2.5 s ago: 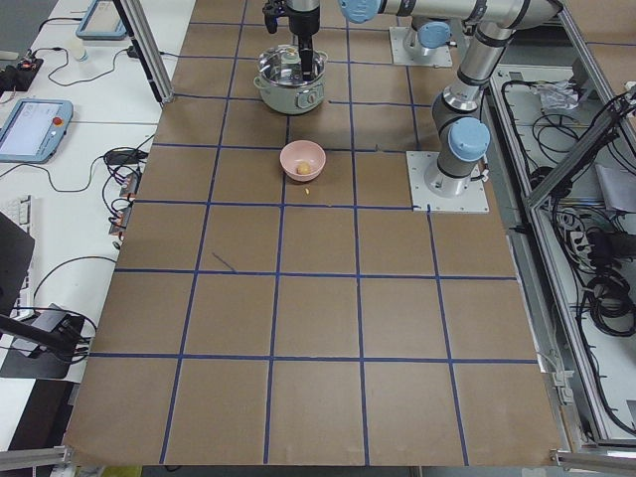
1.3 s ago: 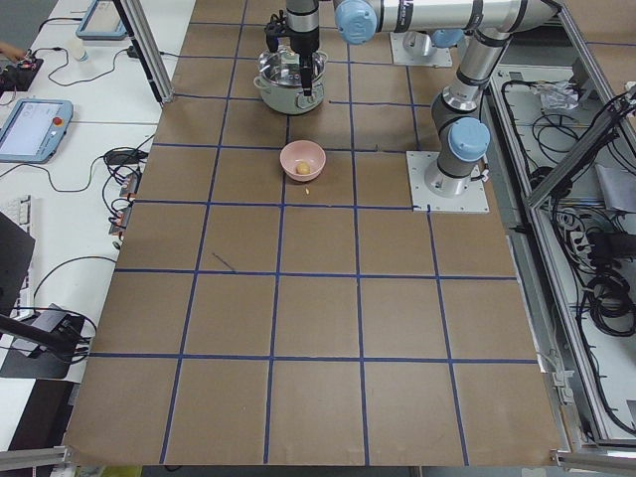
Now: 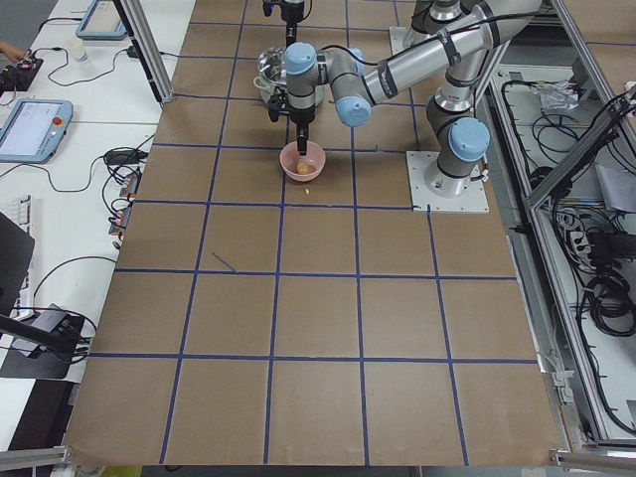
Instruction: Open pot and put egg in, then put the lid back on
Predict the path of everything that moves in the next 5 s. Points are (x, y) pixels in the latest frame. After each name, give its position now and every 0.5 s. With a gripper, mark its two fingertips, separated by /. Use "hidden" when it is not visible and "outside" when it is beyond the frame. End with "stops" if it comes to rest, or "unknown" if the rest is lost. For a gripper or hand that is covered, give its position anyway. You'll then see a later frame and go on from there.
glass pot lid: (291, 64) (288, 56) (290, 32) (294, 5) stops
robot's left gripper: (304, 153)/(305, 133) (304, 164)/(308, 144) (303, 165)/(311, 146) (293, 170)/(307, 154) (293, 172)/(308, 156) (292, 171)/(308, 156) (294, 172)/(311, 157) (299, 173)/(315, 158) (301, 174)/(317, 159) (302, 174)/(315, 161) (305, 173)/(312, 165)
robot's right gripper: (291, 61)/(293, 53) (289, 54)/(290, 47) (284, 24)/(285, 17) outside outside stops

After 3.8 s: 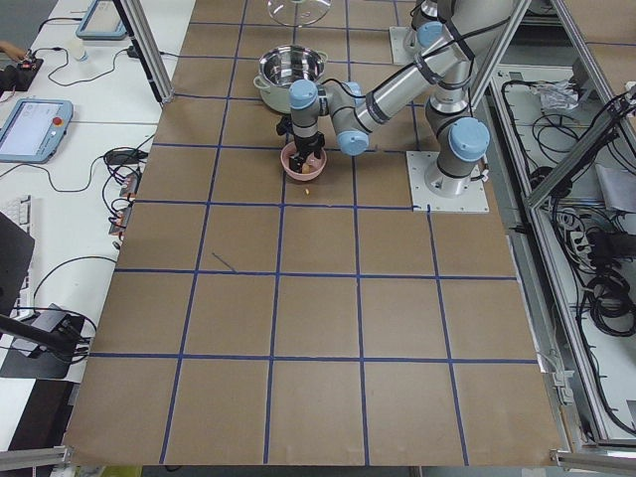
brown egg: (305, 168) (306, 168) (308, 167) (309, 167) (304, 160) (297, 152) (297, 127) (296, 100) (295, 73) (294, 75) hidden
robot's left gripper: (301, 174)/(317, 159) (302, 174)/(316, 160) (304, 173)/(313, 164) (305, 173)/(313, 165) (303, 172)/(311, 164) (291, 156)/(298, 148) (281, 117)/(286, 108) (283, 89)/(285, 80) (289, 76)/(290, 68) (289, 85)/(290, 77) (288, 84)/(289, 76)

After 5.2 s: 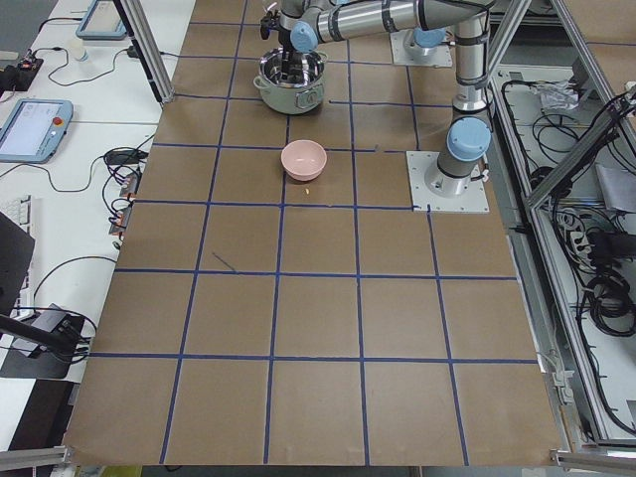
glass pot lid: (295, 6) (294, 19) (294, 32) (293, 46) (293, 60) (293, 62) (292, 63) stops
robot's left gripper: (285, 81)/(287, 72) (279, 77)/(282, 61) (292, 84)/(293, 66) (304, 79)/(305, 59) stops
robot's right gripper: outside outside (294, 15)/(295, 8) (292, 40)/(293, 33) (293, 52)/(293, 46) (292, 57)/(292, 50) (291, 57)/(291, 50) (289, 56)/(289, 49) (287, 53)/(287, 43) (283, 55)/(284, 44) (280, 53)/(282, 43)

